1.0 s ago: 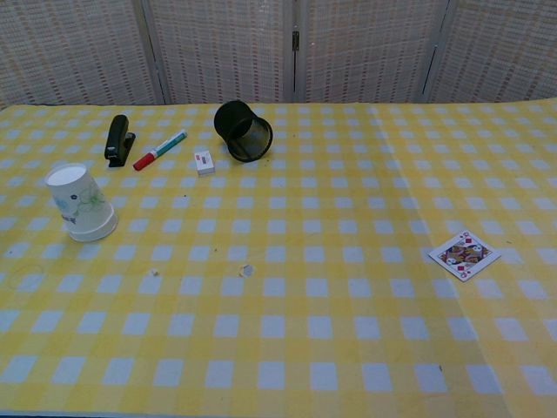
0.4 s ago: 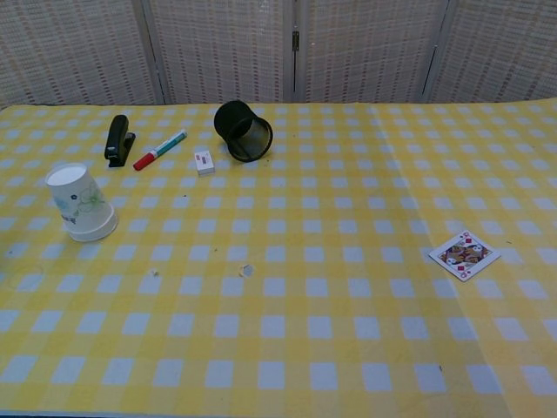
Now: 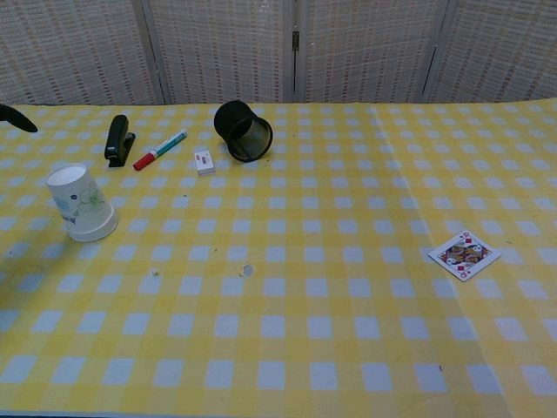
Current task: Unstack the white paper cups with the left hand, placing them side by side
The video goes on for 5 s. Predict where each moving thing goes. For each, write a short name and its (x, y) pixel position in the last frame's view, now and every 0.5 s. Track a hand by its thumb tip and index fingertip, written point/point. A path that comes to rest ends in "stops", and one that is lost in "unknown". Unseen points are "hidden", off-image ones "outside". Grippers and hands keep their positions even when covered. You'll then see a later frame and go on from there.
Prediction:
white paper cup with green flower print: (79, 198) (79, 198) (79, 198) (79, 198) (79, 197) (76, 174) (88, 166) (62, 166) (29, 151) (14, 166) (27, 195)
white paper cup with blue flower print: (85, 207) (85, 207) (85, 207) (85, 207) (85, 206) (84, 185) (99, 181) (84, 206) stops
left robot hand: (0, 185)/(37, 131) (53, 192)/(97, 144) (54, 194)/(91, 159) (56, 191)/(89, 163) (57, 187)/(85, 165) (50, 164)/(81, 138) (56, 155)/(85, 129) (37, 158)/(66, 132) (9, 141)/(27, 114) (3, 157)/(12, 130) (9, 187)/(30, 162)

